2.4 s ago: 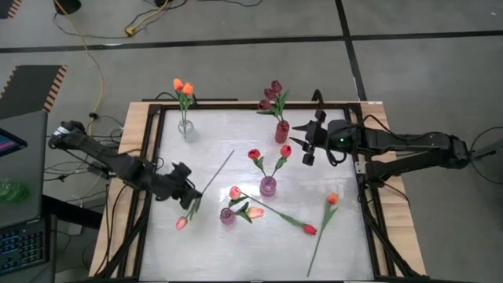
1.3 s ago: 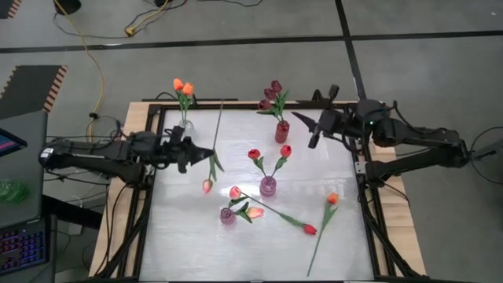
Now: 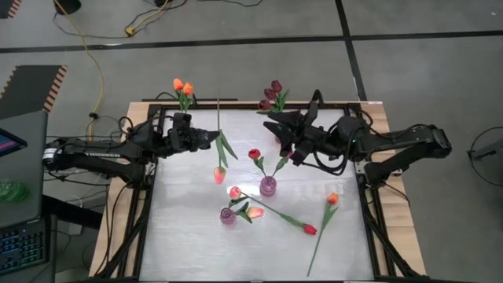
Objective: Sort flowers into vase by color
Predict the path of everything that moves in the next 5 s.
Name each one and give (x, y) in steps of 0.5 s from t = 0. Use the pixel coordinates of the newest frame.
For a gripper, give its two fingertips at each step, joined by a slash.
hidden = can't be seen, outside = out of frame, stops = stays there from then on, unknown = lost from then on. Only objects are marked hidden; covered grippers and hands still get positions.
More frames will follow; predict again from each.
pink tulip: (222, 139) (224, 138) (233, 144) (239, 149) (239, 149) (239, 149) (240, 147) (240, 146) (241, 144) (239, 144) (238, 133)
robot's left gripper: (220, 132)/(220, 132) (220, 131)/(220, 131) (236, 138)/(236, 138) (241, 143)/(241, 143) (241, 143)/(241, 143) (241, 143)/(241, 143) (241, 143)/(241, 143) (241, 143)/(241, 143) (242, 138)/(241, 138) (237, 129)/(235, 136) (213, 97)/(217, 106)
robot's right gripper: (265, 123)/(269, 114) (258, 127)/(262, 119) (238, 126)/(240, 119) (240, 131)/(241, 126) (248, 129)/(247, 124) (248, 125)/(247, 121) (246, 122)/(245, 118) (245, 121)/(245, 119) (245, 120)/(245, 119) (247, 118)/(247, 117) (255, 100)/(256, 100)

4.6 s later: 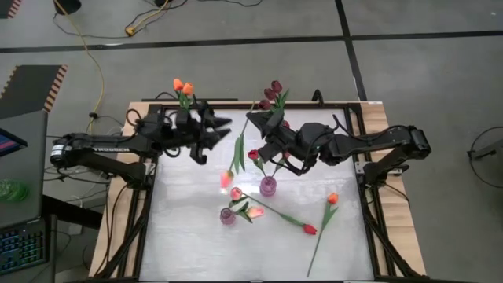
pink tulip: (239, 144) (238, 130) (245, 116) (254, 109) (252, 111) (241, 116) (236, 118) (232, 113) (220, 105) (219, 127) (214, 162)
robot's left gripper: (231, 121)/(231, 129) (214, 97)/(218, 105) (225, 106)/(229, 114) (221, 105)/(224, 114) (221, 109)/(223, 118) (228, 113)/(230, 122) (230, 113)/(233, 122) (231, 117)/(231, 118) (227, 115)/(227, 115) (224, 136)/(224, 136) (215, 174)/(215, 174)
robot's right gripper: (249, 114)/(249, 114) (257, 96)/(257, 96) (253, 91)/(253, 90) (245, 102)/(245, 101) (239, 113)/(239, 112) (227, 120)/(228, 119) (227, 122)/(227, 121) (227, 122)/(227, 120) (232, 120)/(234, 109) (272, 119)/(275, 107) (299, 141)/(301, 132)

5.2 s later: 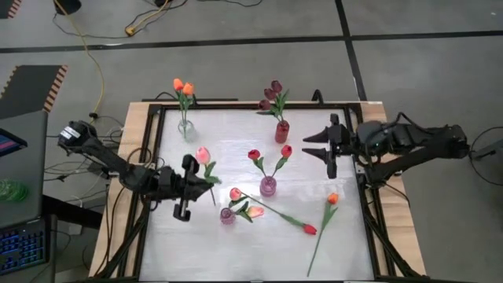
pink tulip: (208, 173) (221, 188) (227, 196) (227, 195) (225, 193) (224, 192) (225, 194) (224, 195) (216, 196) (209, 196) (207, 196)
robot's left gripper: (214, 183)/(214, 183) (229, 198)/(229, 198) (227, 201)/(227, 201) (226, 200)/(226, 200) (224, 200)/(224, 200) (223, 198)/(223, 198) (223, 200)/(223, 200) (222, 198)/(223, 200) (219, 193)/(222, 201) (209, 193)/(213, 203) (200, 196)/(204, 205)
robot's right gripper: (302, 150)/(303, 140) (301, 160)/(302, 152) (300, 161)/(302, 153) (300, 160)/(301, 152) (300, 160)/(301, 152) (300, 160)/(301, 152) (300, 160)/(301, 152) (300, 160)/(301, 152) (300, 160)/(301, 152) (300, 160)/(301, 153) (301, 170)/(302, 163)

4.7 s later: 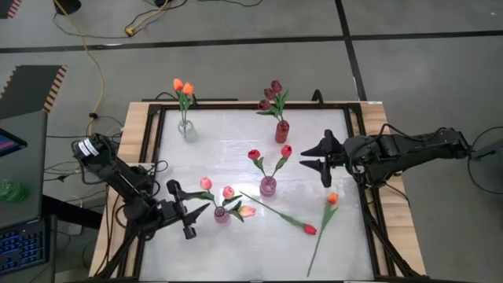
orange tulip: (324, 229) (324, 229) (324, 229) (324, 229) (324, 229) (324, 229) (325, 229) (326, 228) (324, 221) (316, 199) (315, 178)
robot's left gripper: (206, 194)/(210, 204) (199, 197)/(203, 207) (200, 199)/(204, 209) (202, 202)/(205, 212) (202, 204)/(206, 214) (202, 204)/(206, 214) (203, 205)/(206, 215) (203, 205)/(206, 215) (203, 205)/(206, 215) (203, 202)/(206, 212) (194, 189)/(197, 200)
robot's right gripper: (300, 162)/(301, 154) (305, 176)/(306, 170) (317, 193)/(323, 189) (323, 206)/(330, 204) (326, 214)/(334, 212) (325, 217)/(333, 215) (325, 216)/(330, 215) (327, 215)/(327, 215) (321, 208)/(321, 208) (314, 187)/(314, 187) (313, 171)/(313, 171)

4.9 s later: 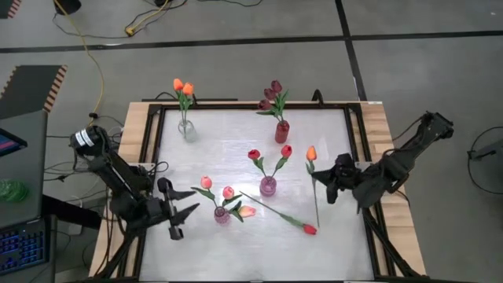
orange tulip: (314, 182) (323, 158) (329, 139) (326, 126) (314, 116) (299, 112) (295, 114) (294, 115) (293, 119) (292, 122) (282, 110)
robot's left gripper: (197, 194)/(200, 204) (183, 172)/(185, 183) (186, 155)/(187, 166) (206, 144)/(208, 156) (238, 137)/(240, 149) (268, 123)/(270, 135) (288, 118)/(291, 130) (289, 114)/(293, 126) (291, 118)/(293, 125) (292, 122)/(292, 124) (289, 116)/(289, 117)
robot's right gripper: (313, 174)/(313, 174) (320, 156)/(321, 155) (333, 143)/(333, 141) (328, 124)/(328, 123) (311, 115)/(312, 114) (300, 111)/(300, 110) (295, 114)/(295, 112) (295, 114)/(296, 112) (292, 120)/(293, 119) (292, 121)/(292, 120) (296, 113)/(301, 104)

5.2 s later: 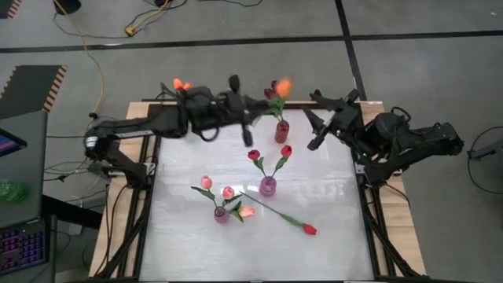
orange tulip: (274, 101) (222, 99) (179, 97) (171, 93) (162, 89) (162, 89) (168, 92) (171, 96) (174, 105) stops
robot's left gripper: (274, 105)/(274, 105) (226, 98)/(226, 98) (183, 100)/(183, 101) (174, 98)/(174, 99) (160, 87)/(160, 87) (169, 89)/(169, 89) (171, 92)/(172, 92) (173, 94)/(173, 94) (168, 98)/(175, 100) (167, 103)/(174, 107) (181, 121)/(185, 126)
robot's right gripper: (301, 105)/(310, 94) (309, 104)/(316, 96) (314, 120)/(321, 115) (304, 149)/(308, 144) (298, 161)/(302, 155) (293, 165)/(298, 159) (293, 165)/(298, 159) (293, 165)/(298, 158) (293, 165)/(298, 159) (289, 169)/(293, 162) (287, 179)/(290, 173)

